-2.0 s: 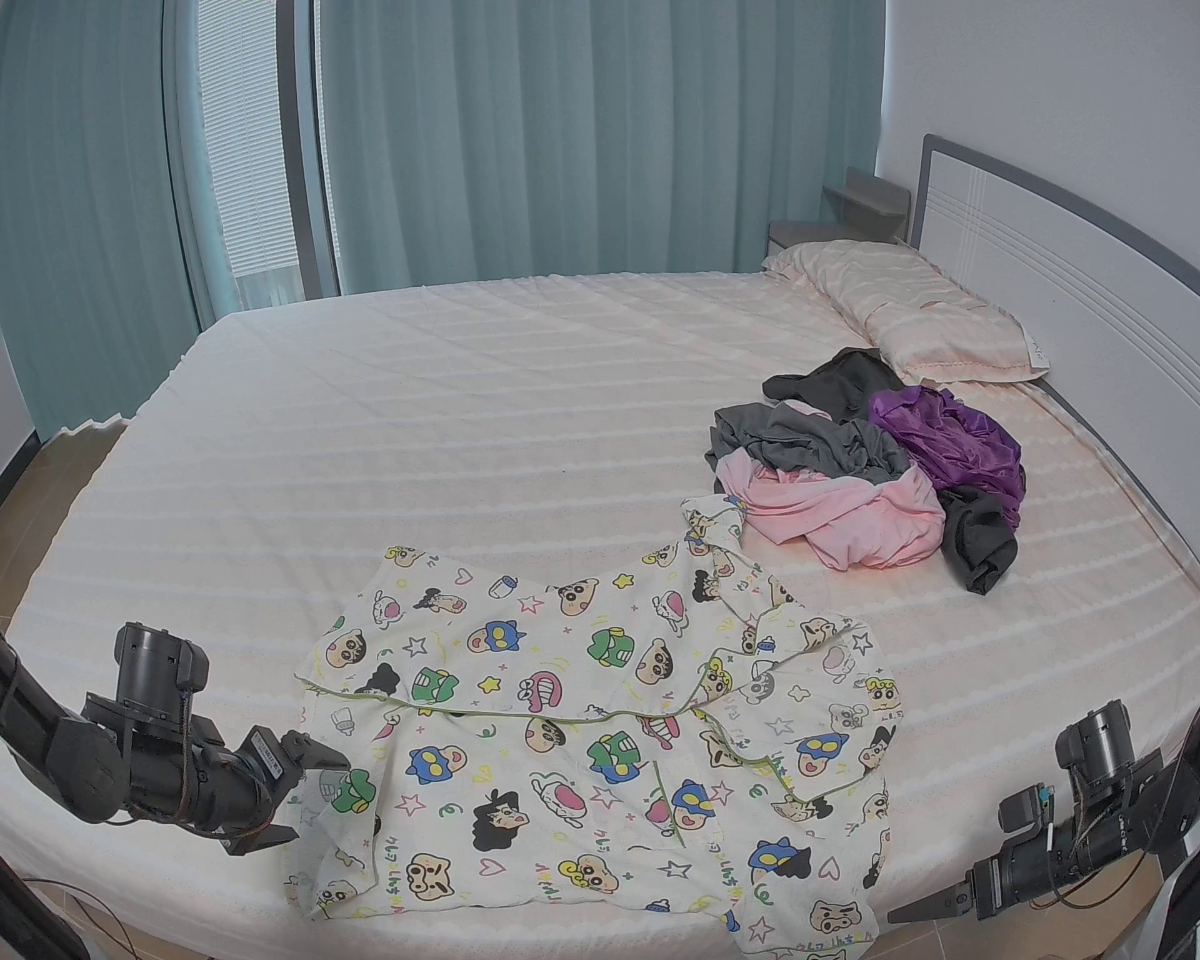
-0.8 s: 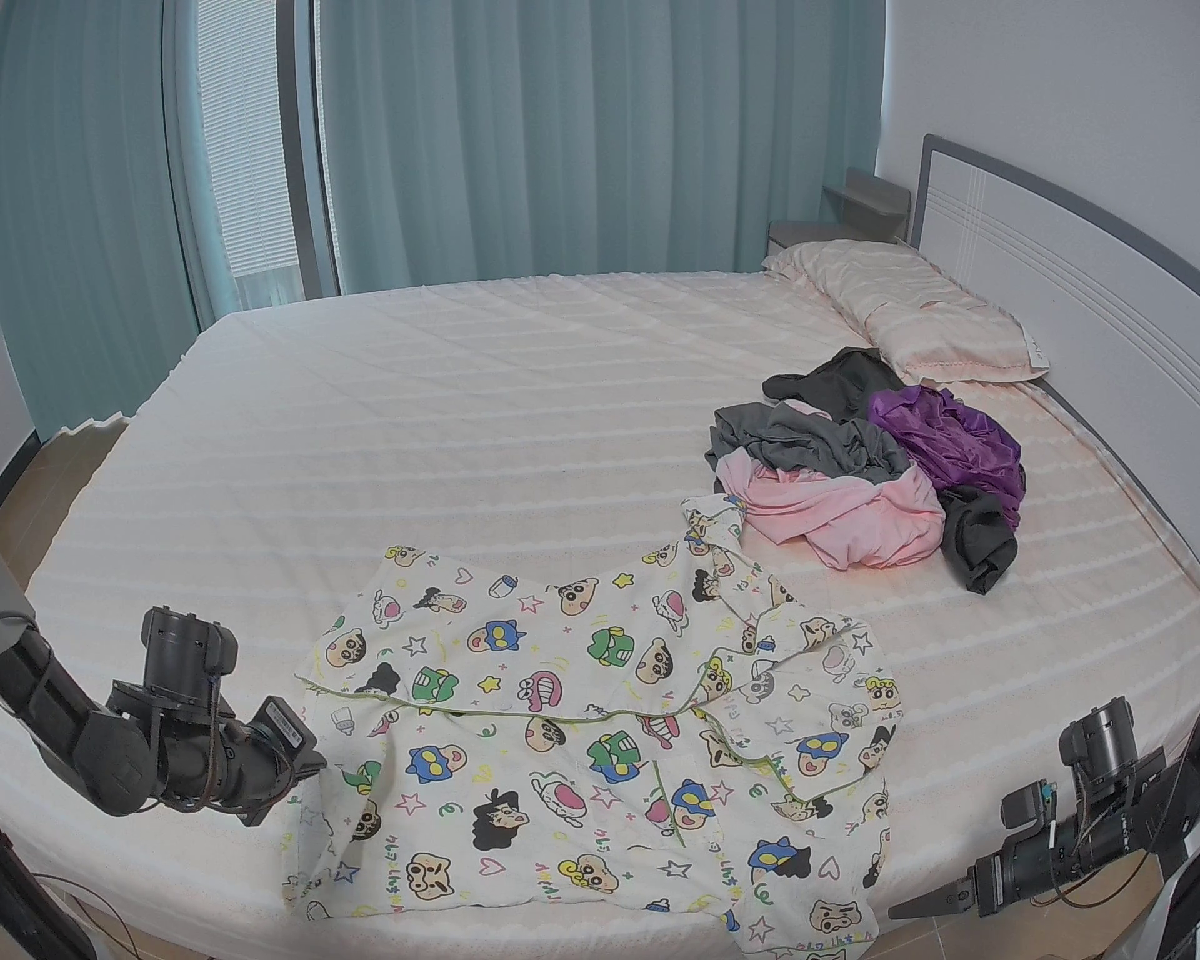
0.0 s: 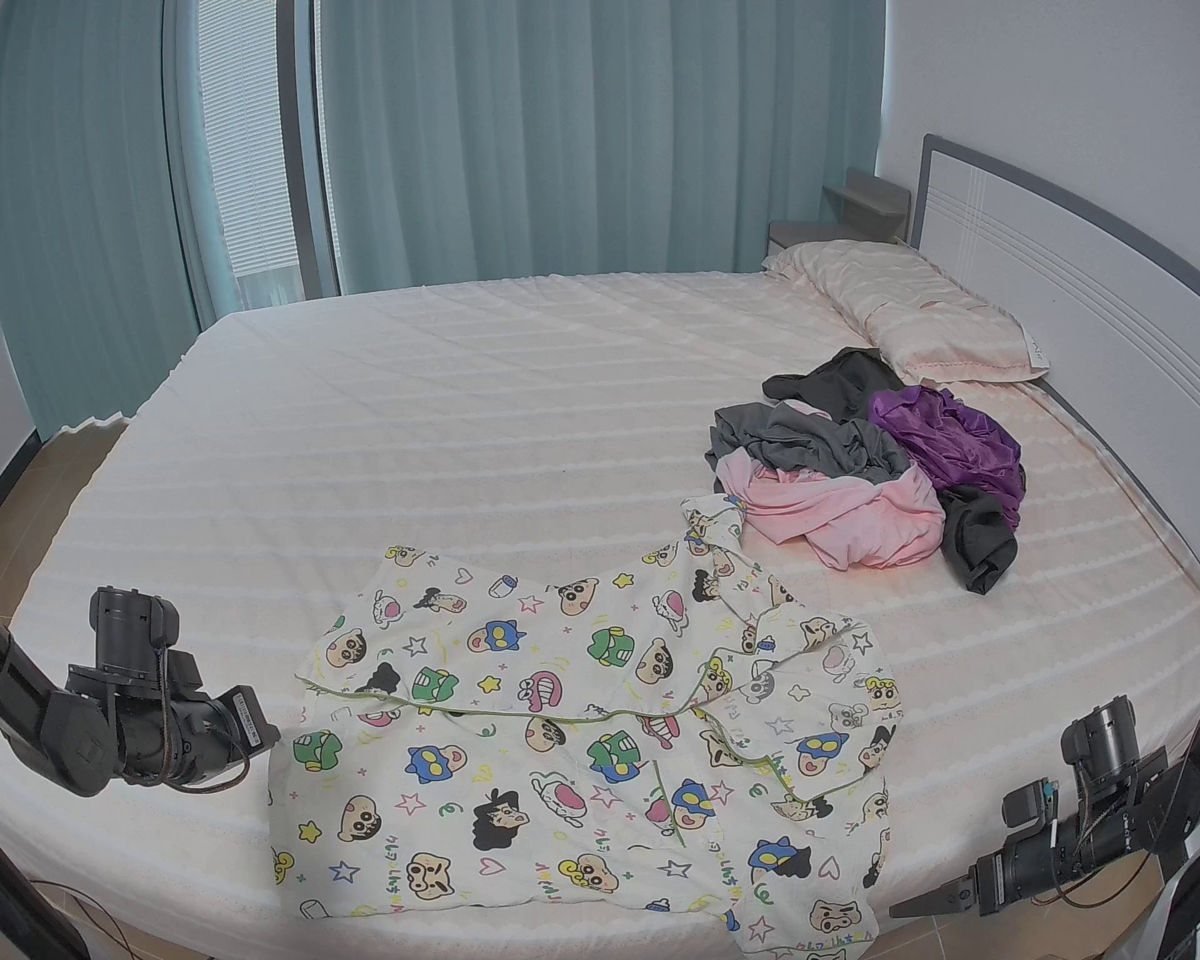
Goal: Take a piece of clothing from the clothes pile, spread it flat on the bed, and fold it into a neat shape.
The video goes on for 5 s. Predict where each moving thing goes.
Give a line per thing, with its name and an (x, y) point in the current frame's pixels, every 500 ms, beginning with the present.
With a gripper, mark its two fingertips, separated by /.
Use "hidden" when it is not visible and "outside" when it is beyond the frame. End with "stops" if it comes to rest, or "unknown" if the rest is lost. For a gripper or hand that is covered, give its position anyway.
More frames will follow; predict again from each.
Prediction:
robot's left gripper: (273, 736)/(277, 734) (234, 743)/(300, 709) (272, 748)/(323, 699) (293, 769)/(345, 721) (325, 830)/(387, 794) (335, 868)/(401, 837) (289, 744)/(342, 683) (319, 780)/(377, 723) (350, 827)/(416, 778) (337, 771)/(396, 707) (322, 773)/(382, 714)

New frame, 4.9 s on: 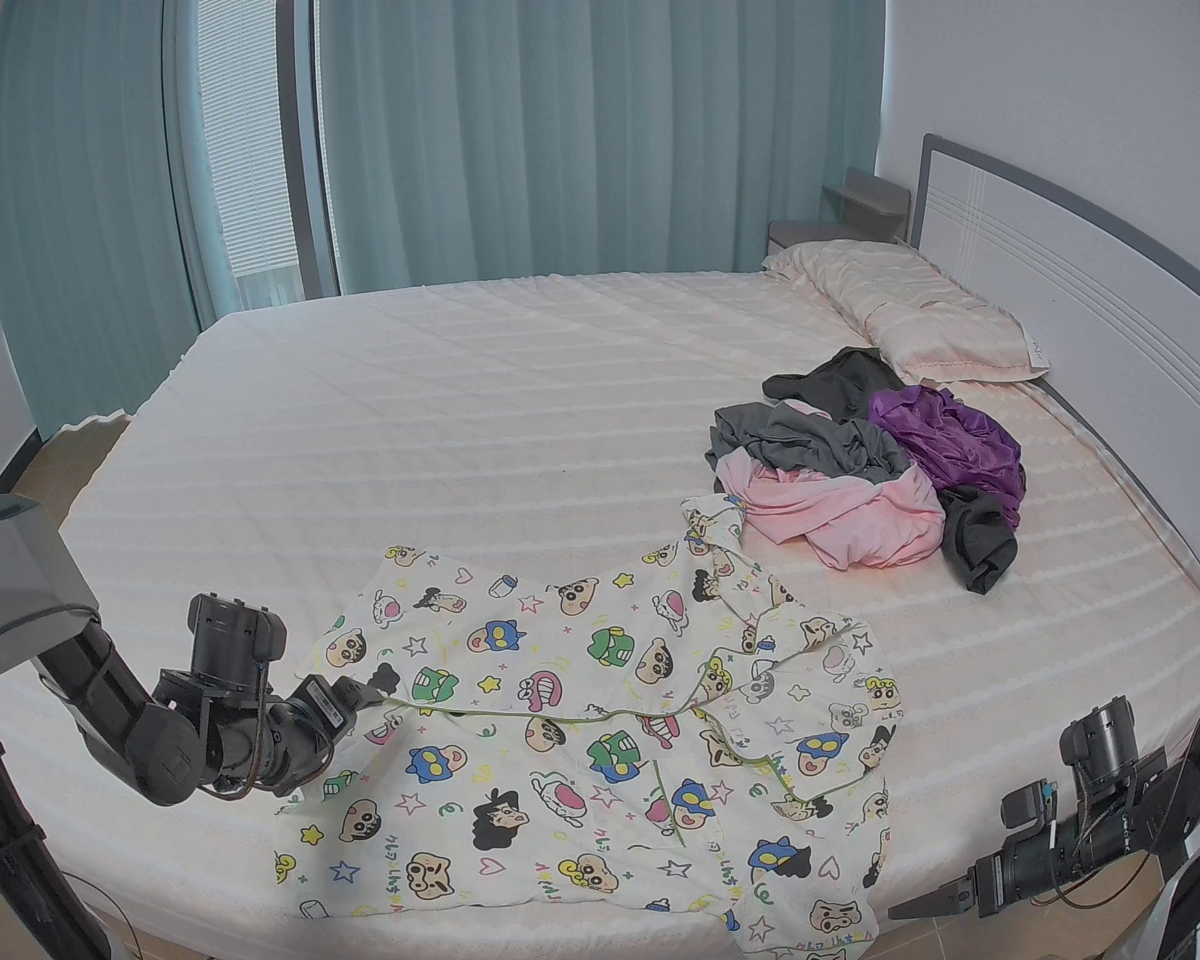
robot's left gripper: (320, 761)/(378, 699) (344, 819)/(410, 769) (353, 831)/(420, 780) (337, 806)/(400, 747) (313, 828)/(368, 764) (331, 817)/(375, 761) (336, 771)/(339, 768) (296, 723)/(299, 720) (251, 738)/(296, 679) (282, 673)/(322, 612) (304, 681)/(345, 623)

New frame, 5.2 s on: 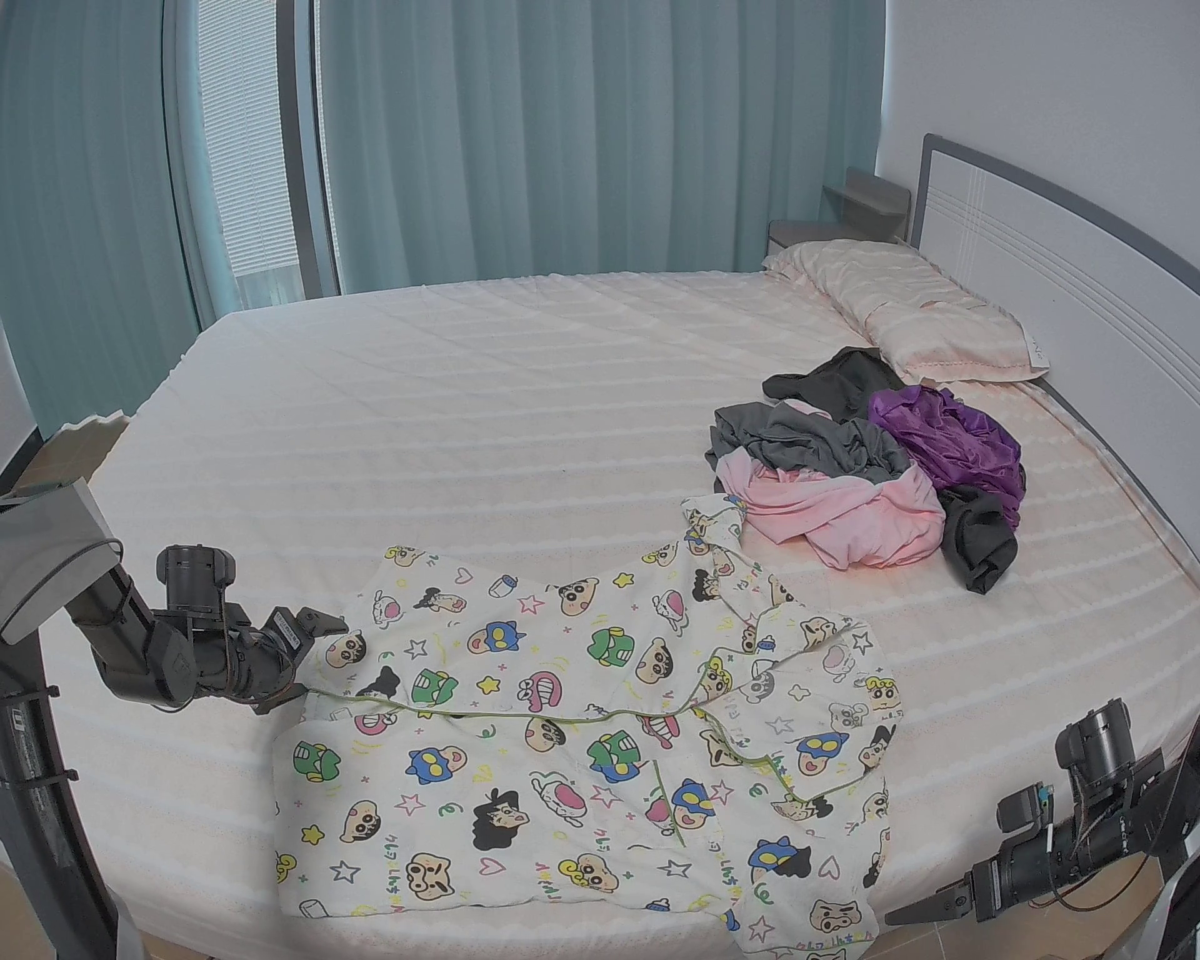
robot's left gripper: (304, 687)/(345, 629) (292, 686)/(334, 629) (308, 676)/(311, 672) (299, 709)/(302, 705) (275, 675)/(321, 619) (321, 583)/(372, 537) (352, 583)/(408, 551) (368, 584)/(401, 566) (363, 567)/(366, 565) (326, 552)/(329, 550) (312, 562)/(343, 541)

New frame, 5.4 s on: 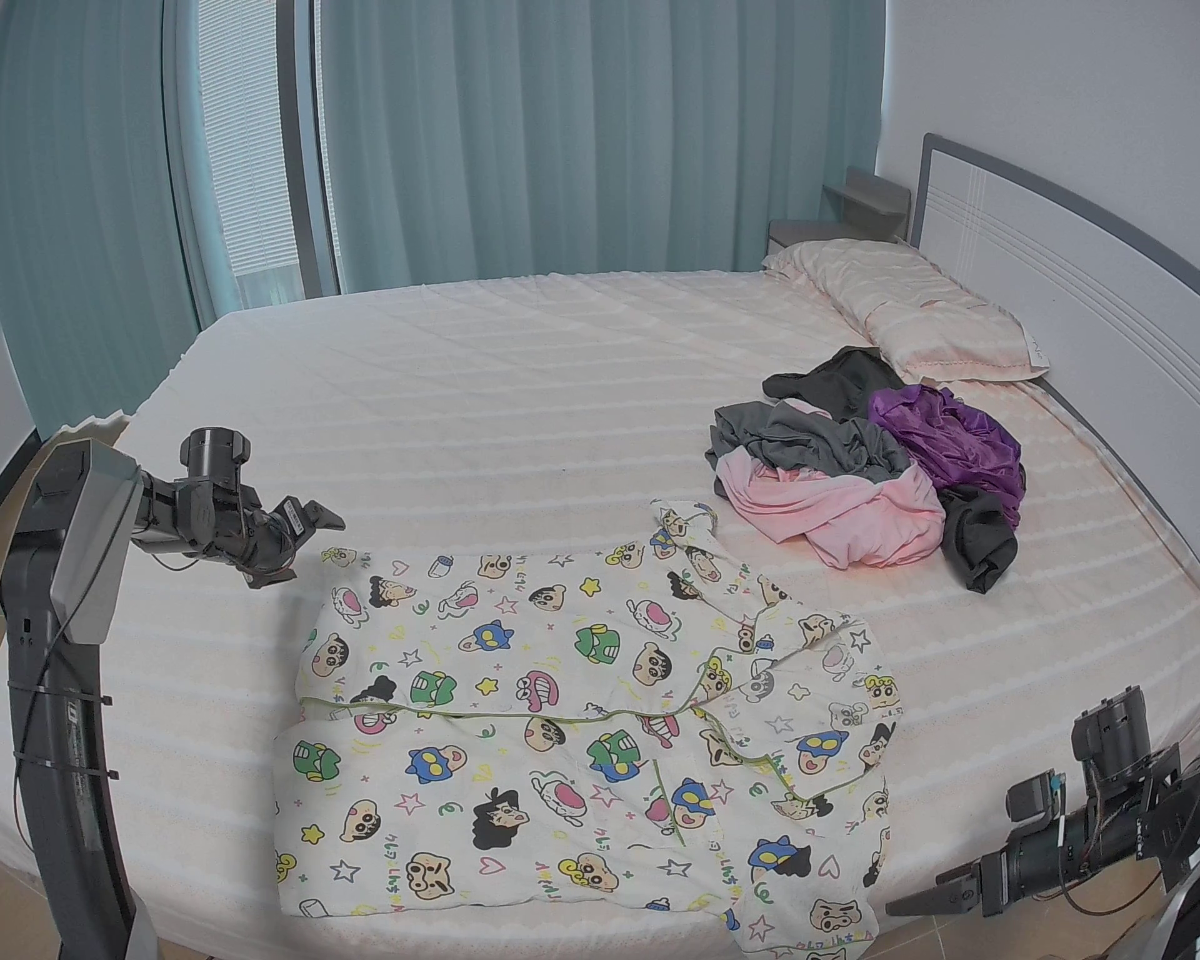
cartoon-print pajama shirt: (589, 739) (589, 739) (589, 739) (587, 747) (582, 768) (581, 773) (583, 771) (593, 771) stops
robot's left gripper: (295, 574)/(342, 529) (285, 652)/(333, 601) (311, 695)/(358, 627) (322, 705)/(365, 631) (324, 710)/(368, 638) (326, 714)/(369, 643) (327, 720)/(371, 650) (328, 722)/(371, 652) (329, 724)/(372, 654) (329, 727)/(373, 658) (331, 734)/(375, 665)
robot's right gripper: (889, 909)/(938, 881) (880, 756)/(931, 758) (783, 561)/(848, 600) (742, 562)/(809, 601) (719, 546)/(783, 585) (705, 578)/(775, 590) (747, 582)/(751, 583) (803, 580)/(806, 581) (772, 524)/(832, 557) (740, 525)/(793, 552) (789, 538)/(792, 540)

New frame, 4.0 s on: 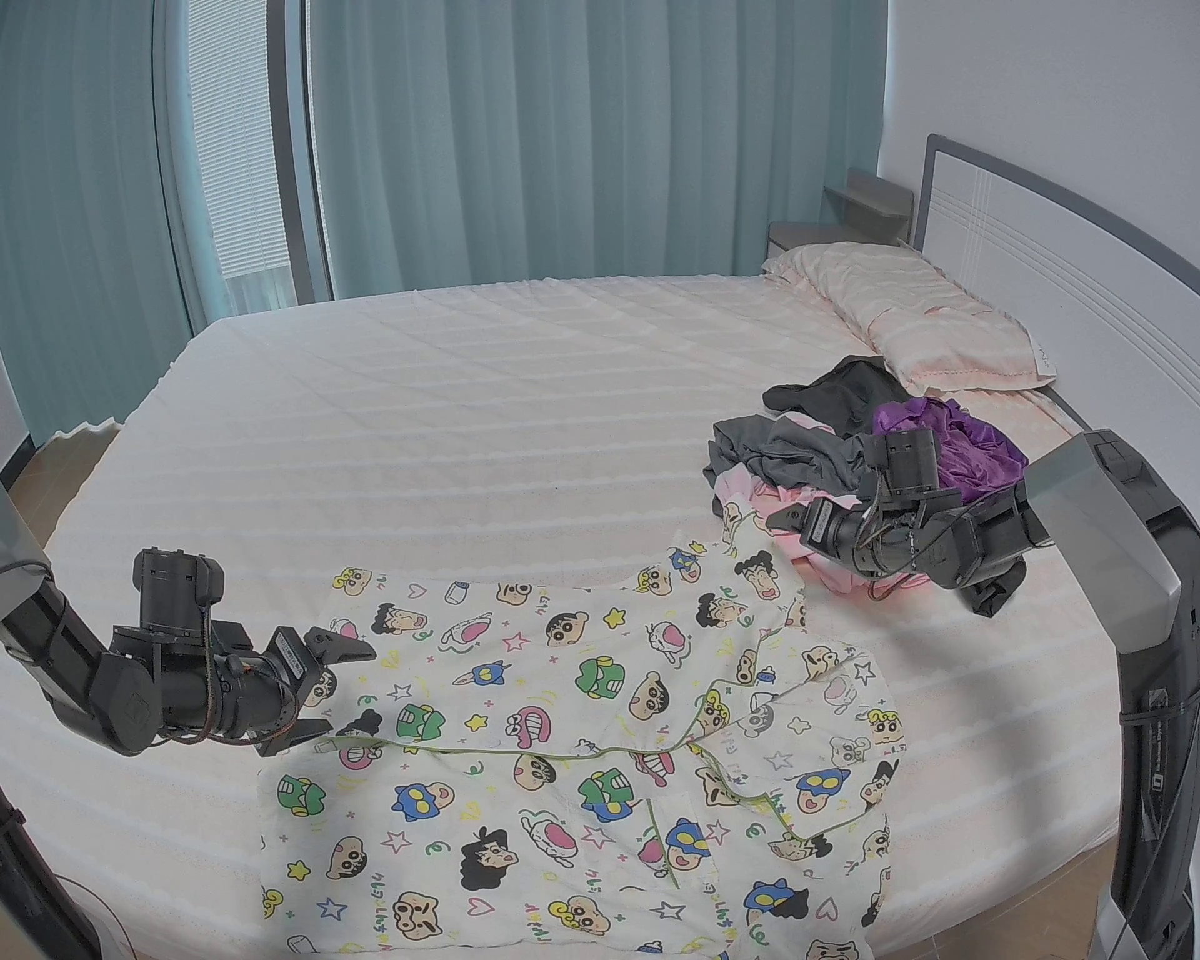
robot's right gripper: (772, 524)/(832, 557) (740, 525)/(793, 552) (789, 538)/(792, 540) (785, 521)/(808, 536) (778, 569)/(835, 596) (797, 614)/(800, 615) (819, 608)/(823, 610) (824, 597)/(880, 626) (831, 694)/(878, 711) (876, 724)/(879, 726) (890, 741)/(893, 742)

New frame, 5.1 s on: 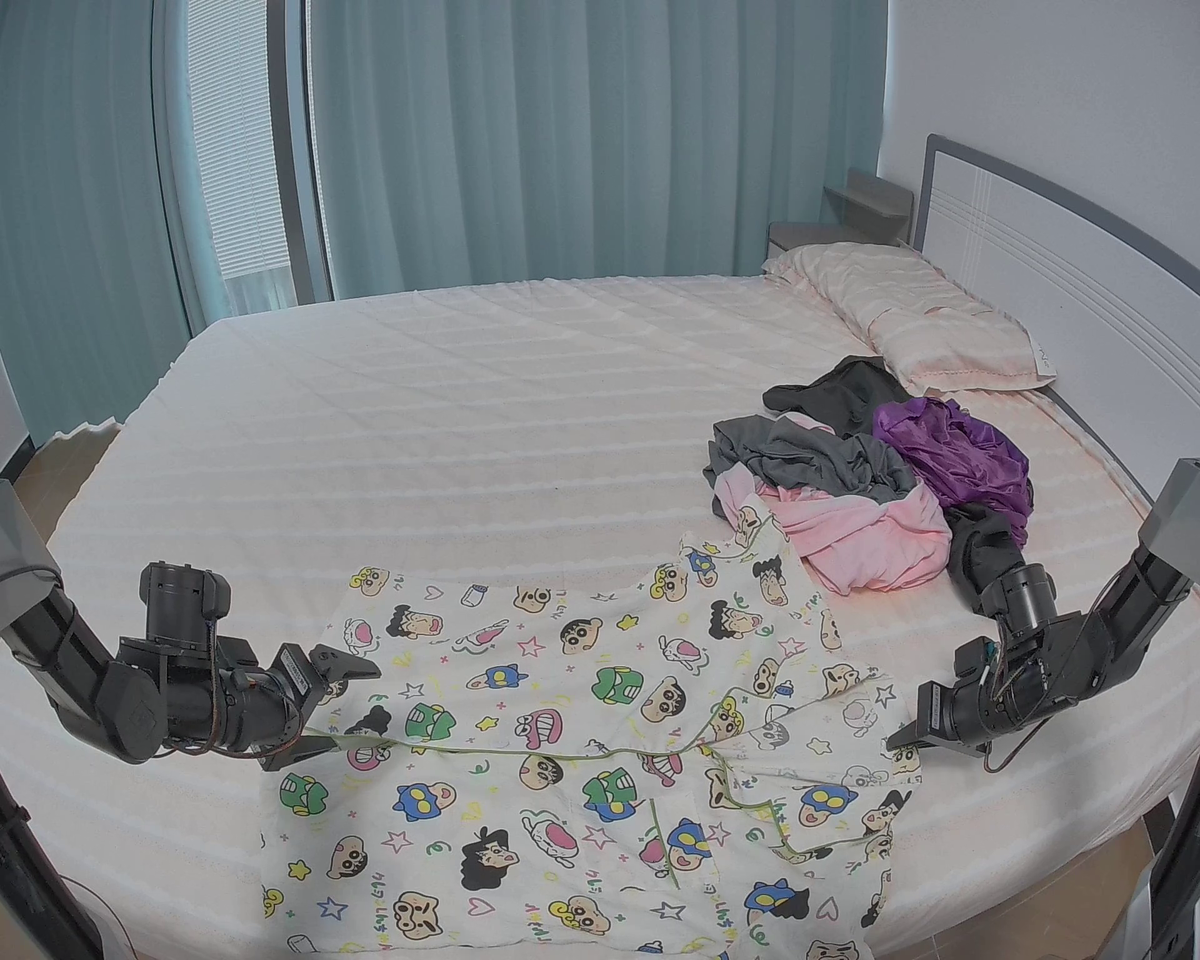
cartoon-print pajama shirt: (602, 769) (603, 736) (604, 703) (606, 669) (606, 663) stops
robot's left gripper: (333, 741)/(377, 673) (341, 758)/(387, 690) (317, 842)/(364, 777) (293, 861)/(340, 796) (297, 868)/(351, 807) (306, 851)/(363, 794) (303, 837)/(356, 778) (294, 834)/(342, 772) (295, 834)/(337, 780) (312, 807)/(315, 804) (289, 776)/(291, 772)
robot's right gripper: (892, 743)/(896, 744) (872, 719)/(931, 741) (901, 759)/(958, 781) (896, 767)/(953, 790) (892, 770)/(949, 791) (889, 774)/(946, 795) (887, 777)/(944, 798) (885, 778)/(942, 798) (883, 784)/(941, 804) (883, 785)/(940, 804) (869, 751)/(927, 772)

